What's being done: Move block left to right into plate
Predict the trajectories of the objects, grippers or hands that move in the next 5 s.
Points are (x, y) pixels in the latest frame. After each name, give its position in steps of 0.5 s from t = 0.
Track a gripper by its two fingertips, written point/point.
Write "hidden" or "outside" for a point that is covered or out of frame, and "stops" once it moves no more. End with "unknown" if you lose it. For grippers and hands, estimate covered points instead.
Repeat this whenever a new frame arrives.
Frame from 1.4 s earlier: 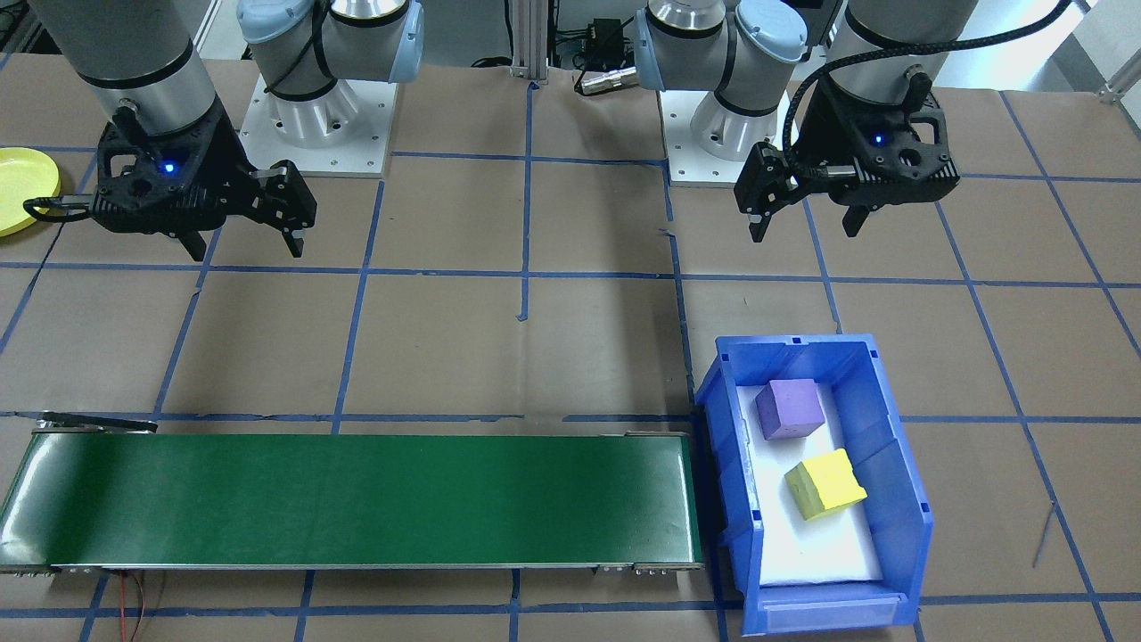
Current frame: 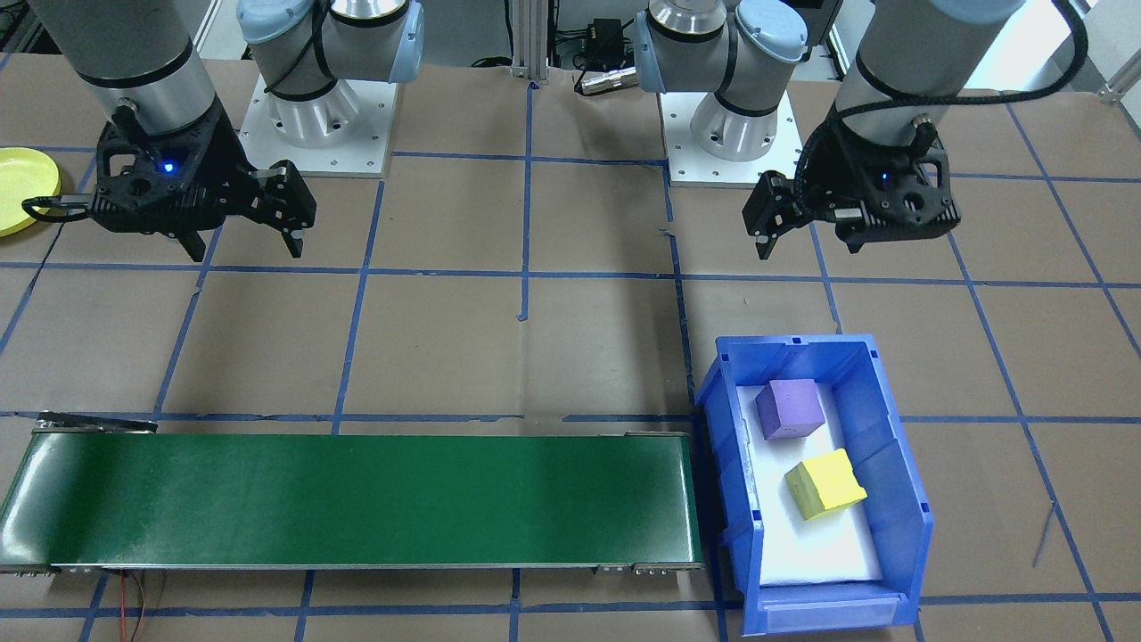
purple block: (790, 408) (790, 408) (790, 408) (790, 408) (786, 412) (762, 434) (738, 456) (708, 474) (668, 486) (629, 499) (593, 506)
robot's left gripper: (855, 268)/(774, 275) (874, 369)/(801, 377) (848, 403)/(780, 410) (802, 409)/(782, 411) (808, 415)/(792, 416) (848, 421)/(829, 423) (826, 433)/(804, 435) (716, 463)/(690, 465) (703, 484)/(626, 487) (697, 470)/(619, 473) (800, 444)/(720, 453)
robot's right gripper: (296, 252)/(205, 256) (295, 253)/(205, 257) (296, 253)/(205, 257) (297, 252)/(207, 256) (297, 252)/(207, 256) (298, 251)/(208, 255) (309, 253)/(222, 258) (311, 253)/(224, 258) (304, 265)/(217, 269) (270, 341)/(184, 343) (283, 409)/(201, 412)

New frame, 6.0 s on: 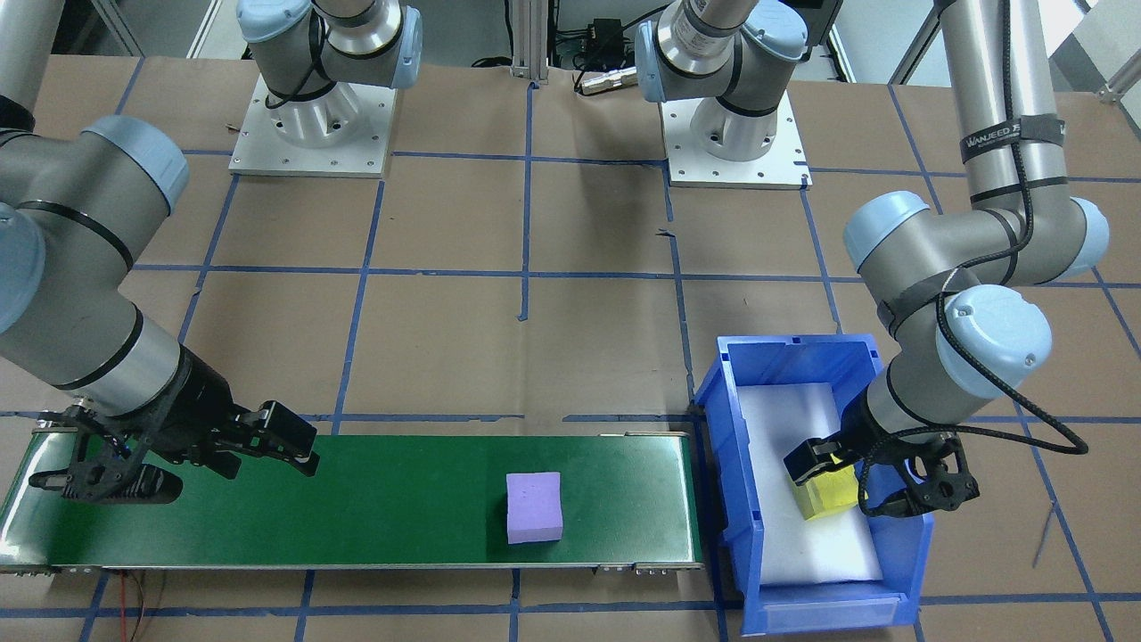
purple block: (533, 506) (505, 506) (477, 506) (448, 506) (419, 506) (390, 506) (361, 506) (332, 506) (304, 507) (275, 508) (171, 492)
yellow block: (825, 483) (825, 483) (813, 473) (798, 462) (784, 451) (727, 462) (664, 477) (647, 479) (621, 479) (592, 478) (566, 478)
robot's left gripper: (864, 461)/(800, 480) (849, 468)/(796, 484) (831, 484)/(810, 489) (845, 481)/(825, 485) (810, 441)/(786, 443) (714, 427)/(689, 428) (694, 463)/(634, 466) (698, 460)/(621, 462) (733, 391)/(646, 393) (810, 268)/(719, 276) (861, 220)/(772, 227)
robot's right gripper: (312, 467)/(239, 470) (330, 469)/(260, 474) (346, 476)/(280, 482) (346, 479)/(281, 484) (345, 480)/(280, 484) (345, 480)/(279, 485) (344, 480)/(279, 485) (343, 480)/(278, 485) (333, 484)/(266, 486) (325, 486)/(262, 487) (258, 496)/(244, 497)

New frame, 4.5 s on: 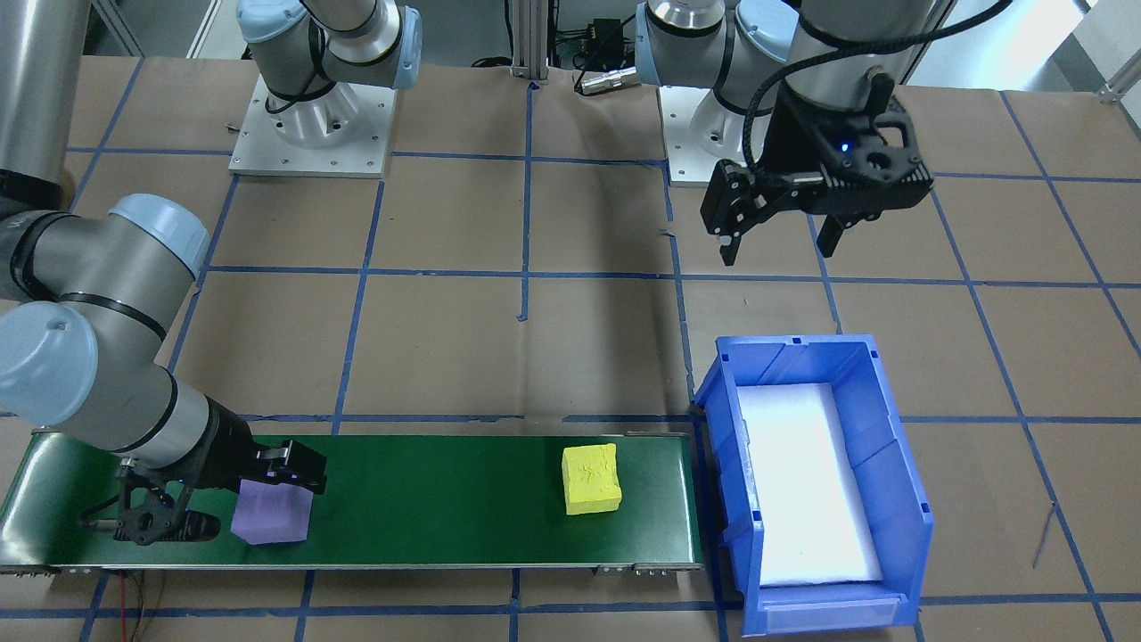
purple block: (273, 508) (163, 490) (54, 473) hidden hidden hidden hidden hidden hidden hidden hidden
yellow block: (590, 478) (564, 478) (538, 478) (510, 478) (481, 478) (451, 479) (420, 480) (392, 480) (365, 480) (337, 478) (307, 478)
robot's left gripper: (816, 260)/(725, 268) (861, 220)/(772, 227) (864, 224)/(777, 230) (873, 226)/(788, 233) (869, 227)/(785, 234) (870, 226)/(785, 235) (870, 223)/(785, 232) (867, 212)/(783, 220) stops
robot's right gripper: (322, 487)/(262, 488) (253, 496)/(240, 497) (91, 474)/(78, 475) outside outside outside outside outside outside (131, 408)/(63, 411) (203, 428)/(142, 432)

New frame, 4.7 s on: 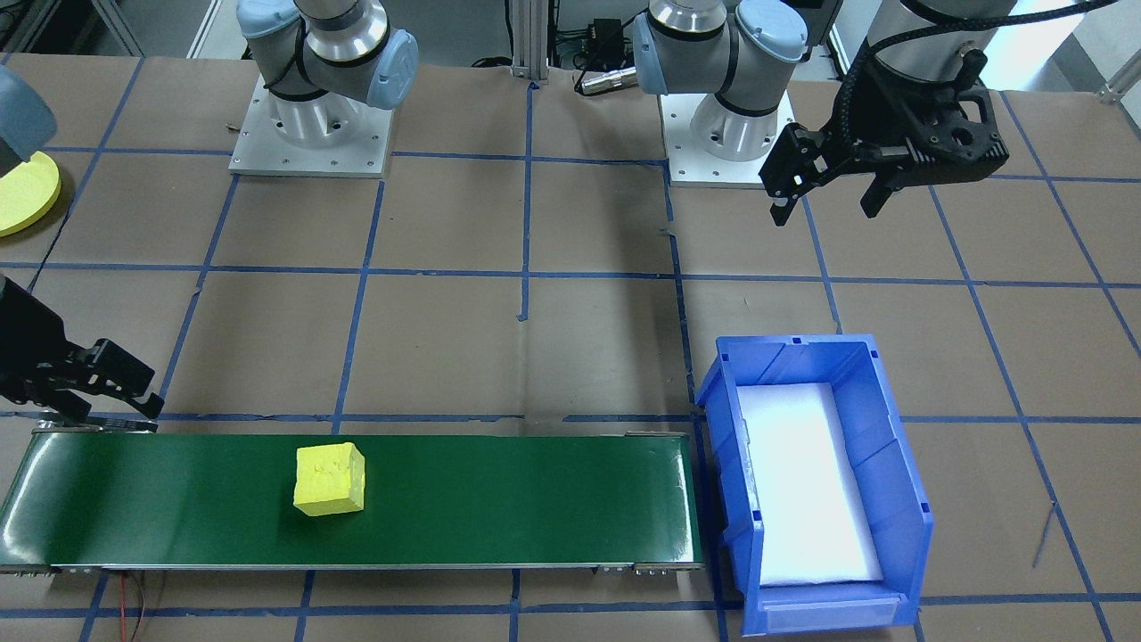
yellow block: (328, 478) (296, 478) (263, 478) (238, 478) (215, 478) (162, 469) (106, 458) hidden hidden hidden hidden
robot's right gripper: (164, 414)/(98, 418) (216, 441)/(156, 445) (225, 475)/(166, 479) (219, 487)/(159, 491) (217, 491)/(157, 494) (211, 485)/(180, 486) (160, 469)/(146, 469) (36, 394)/(19, 397) outside outside outside

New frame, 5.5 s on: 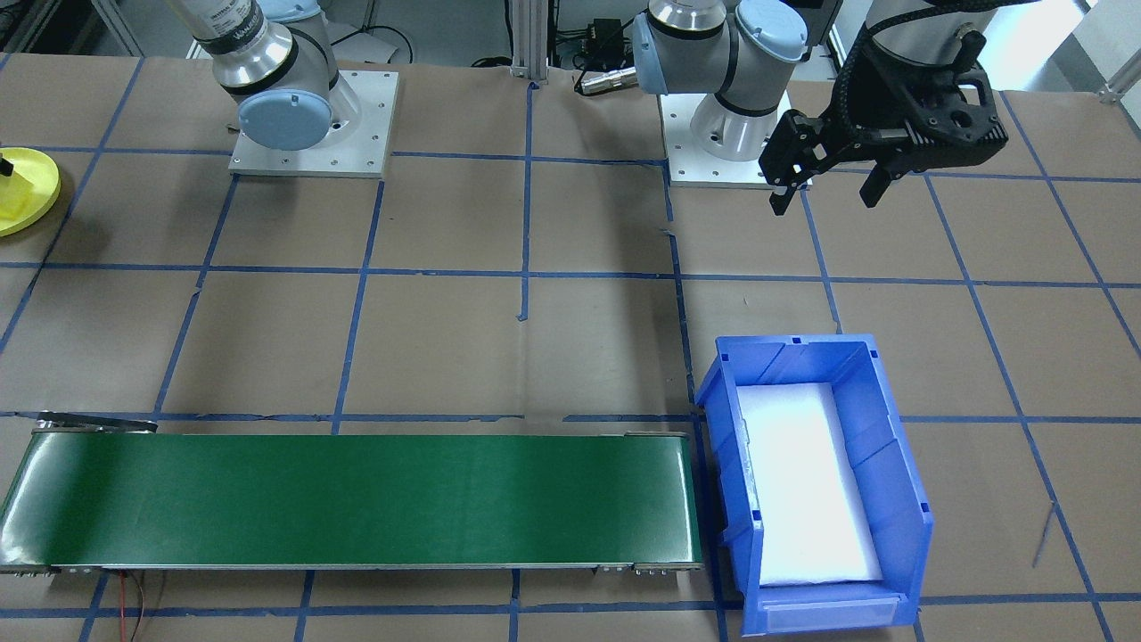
robot's right gripper: (13, 172)/outside (10, 175)/outside outside (44, 291)/outside (211, 308)/(135, 313) (311, 273)/(230, 278) (381, 231)/(299, 234) (387, 234)/(305, 236) stops

